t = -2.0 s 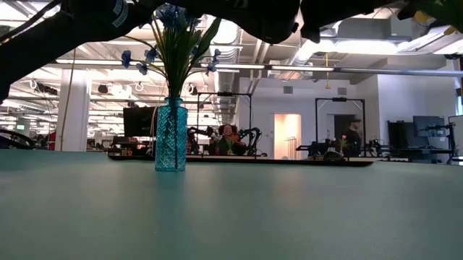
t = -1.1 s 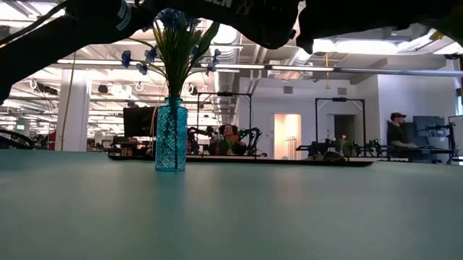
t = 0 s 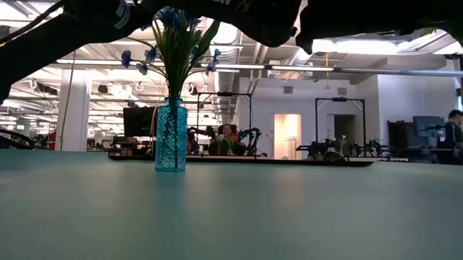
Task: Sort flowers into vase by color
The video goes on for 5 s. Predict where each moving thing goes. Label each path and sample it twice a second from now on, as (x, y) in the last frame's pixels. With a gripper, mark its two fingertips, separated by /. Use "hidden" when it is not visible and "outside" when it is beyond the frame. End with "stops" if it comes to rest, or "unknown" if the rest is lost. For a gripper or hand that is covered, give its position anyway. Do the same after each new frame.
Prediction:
robot's left gripper: outside outside outside outside (402, 8)/(408, 2) outside outside outside outside outside outside
robot's right gripper: (396, 17)/(395, 19) (396, 17)/(395, 19) (397, 18)/(396, 20) (397, 18)/(397, 20) (392, 15)/(392, 16) (396, 19)/(396, 19) (388, 23)/(388, 23) (384, 32)/(384, 33) (386, 24)/(386, 24) (392, 21)/(392, 22) (396, 34)/(395, 35)

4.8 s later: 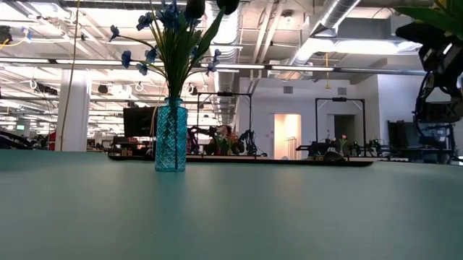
yellow flowers with green leaves: (447, 16) (447, 16) (447, 13) (448, 12) (449, 9) (449, 9) (449, 9) (449, 9) (451, 7) (454, 4) (454, 4)
robot's left gripper: outside outside outside outside outside outside outside (133, 58)/(123, 48) (124, 51)/(116, 42) (124, 67)/(116, 60) (124, 70)/(116, 64)
robot's right gripper: (396, 30)/(396, 30) (396, 41)/(395, 41) (400, 44)/(400, 45) (400, 44)/(400, 44) (404, 44)/(404, 44) (403, 47)/(403, 48) (403, 55)/(403, 56) (403, 55)/(403, 55) (405, 58)/(404, 59) (413, 68)/(412, 69) (414, 70)/(414, 70)

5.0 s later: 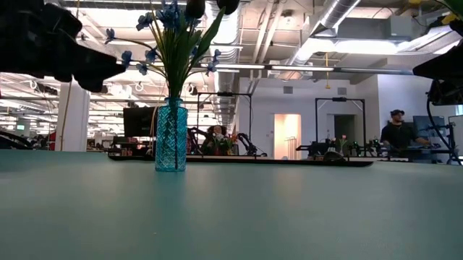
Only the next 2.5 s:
robot's left gripper: (124, 70)/(116, 64) (119, 88)/(111, 81) stops

